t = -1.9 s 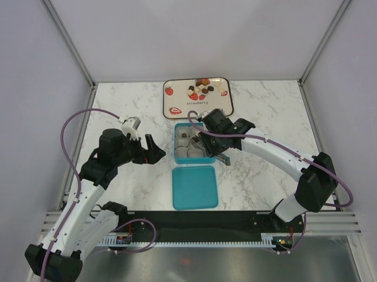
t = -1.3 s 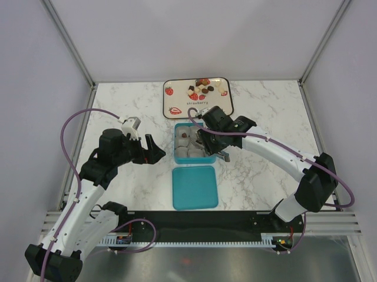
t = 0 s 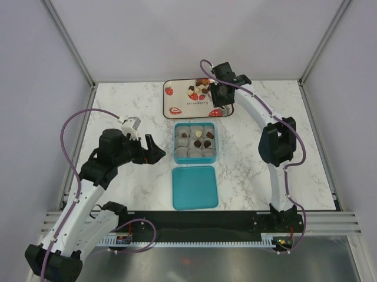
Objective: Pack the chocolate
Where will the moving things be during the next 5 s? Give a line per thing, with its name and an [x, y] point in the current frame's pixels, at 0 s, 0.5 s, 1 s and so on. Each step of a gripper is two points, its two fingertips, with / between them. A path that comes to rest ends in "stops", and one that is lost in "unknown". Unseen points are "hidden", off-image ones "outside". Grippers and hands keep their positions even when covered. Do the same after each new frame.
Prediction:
metal tongs: [218, 97] [215, 99] [213, 102] [213, 105] [211, 112] [206, 125] [200, 137] [199, 147] [198, 150] [197, 149] [195, 142]
round brown chocolate: [204, 90] [204, 90] [204, 90] [205, 91] [202, 97] [194, 110] [185, 123] [185, 133] [184, 136] [184, 137] [184, 144]
robot's right gripper: [216, 106]/[224, 104] [211, 108]/[219, 106] [209, 105]/[217, 103] [209, 103]/[215, 102] [213, 109]/[219, 108] [213, 112]/[220, 111] [198, 140]/[204, 138] [196, 151]/[203, 148] [195, 153]/[202, 150] [194, 154]/[203, 150] [191, 147]/[199, 143]

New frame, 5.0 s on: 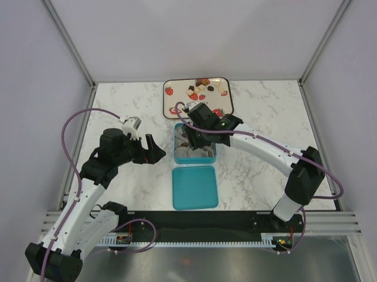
metal tongs: [194, 142] [200, 110] [198, 106] [200, 107] [198, 105] [198, 104] [202, 103] [208, 113] [205, 144] [202, 156] [202, 157]
white chocolate: [190, 92] [190, 92] [190, 92] hidden hidden hidden [194, 88] [195, 95] [187, 129] [180, 146] [180, 148]
robot's right gripper: [190, 146]/[199, 142] [197, 114]/[205, 111] [196, 111]/[204, 109] [197, 109]/[205, 106] [195, 108]/[202, 106] [196, 106]/[201, 104] [201, 104]/[207, 103] [204, 118]/[210, 117] [200, 149]/[205, 146] [199, 158]/[204, 156] [199, 160]/[204, 157]

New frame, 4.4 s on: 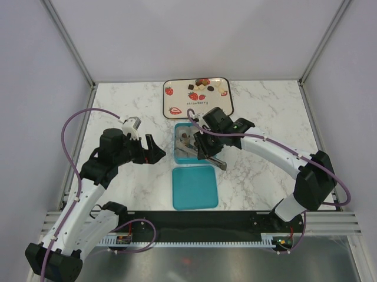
metal tongs: [202, 156] [202, 157] [201, 157] [200, 152] [206, 118] [215, 106] [220, 97] [218, 99] [217, 104] [218, 107] [219, 108]
white chocolate: [180, 146] [180, 148] [181, 150] [183, 154] stops
robot's right gripper: [199, 158]/[204, 155] [199, 160]/[204, 157] [198, 161]/[204, 157] [196, 156]/[203, 152] [201, 121]/[209, 117] [215, 111]/[223, 108] [218, 99]/[227, 97] [214, 101]/[223, 99] [214, 103]/[221, 101] [217, 108]/[222, 106] [219, 108]/[223, 107]

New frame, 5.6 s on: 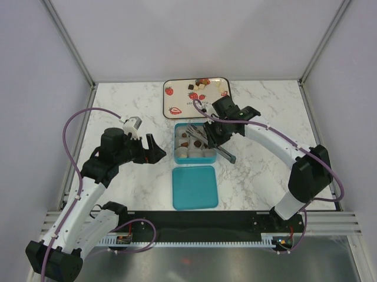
metal tongs: [211, 145] [217, 155] [219, 160] [219, 162] [217, 164] [216, 152] [218, 123] [226, 100] [228, 96] [228, 99] [227, 99]
round dark chocolate: [190, 129] [195, 139] [197, 145] [196, 149] [196, 151] [197, 155] stops
robot's right gripper: [210, 147]/[214, 144] [216, 158]/[220, 155] [217, 164]/[222, 161] [216, 166]/[221, 163] [215, 168]/[222, 164] [212, 158]/[219, 154] [215, 115]/[224, 112] [223, 99]/[232, 98] [224, 99]/[233, 98] [224, 104]/[233, 102] [225, 103]/[232, 101]

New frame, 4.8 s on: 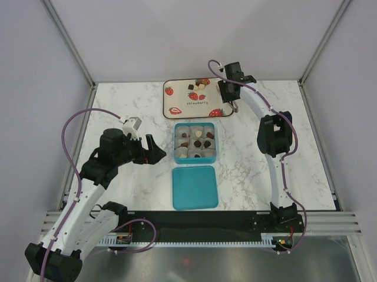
metal tongs: [227, 98] [225, 103] [225, 104] [226, 99] [224, 100] [223, 100] [222, 102] [225, 106] [230, 115] [229, 139] [228, 157]
white chocolate: hidden hidden hidden hidden hidden hidden [214, 90] [216, 91] [219, 97] [213, 119] [208, 139]
robot's right gripper: [225, 101]/[233, 99] [223, 105]/[229, 104] [222, 109]/[229, 108] [222, 103]/[230, 102] [221, 107]/[228, 106] [219, 102]/[226, 101] [219, 105]/[226, 104] [223, 112]/[228, 111] [227, 112]/[233, 111] [223, 145]/[228, 144] [225, 163]/[231, 161]

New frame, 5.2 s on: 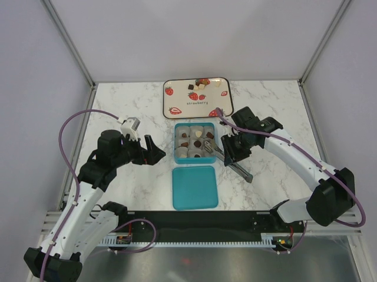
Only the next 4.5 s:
metal tongs: [228, 162] [229, 164] [228, 158] [228, 152] [243, 133] [260, 119] [259, 127] [257, 134] stops
white chocolate: [207, 144] [209, 151] [209, 153] stops
robot's right gripper: [225, 164]/[231, 162] [226, 167]/[232, 165] [226, 165]/[233, 163] [223, 157]/[230, 154] [244, 124]/[252, 122] [257, 123]/[266, 123] [252, 134]/[263, 134] [252, 137]/[266, 138] [252, 136]/[270, 137] [243, 112]/[262, 115]

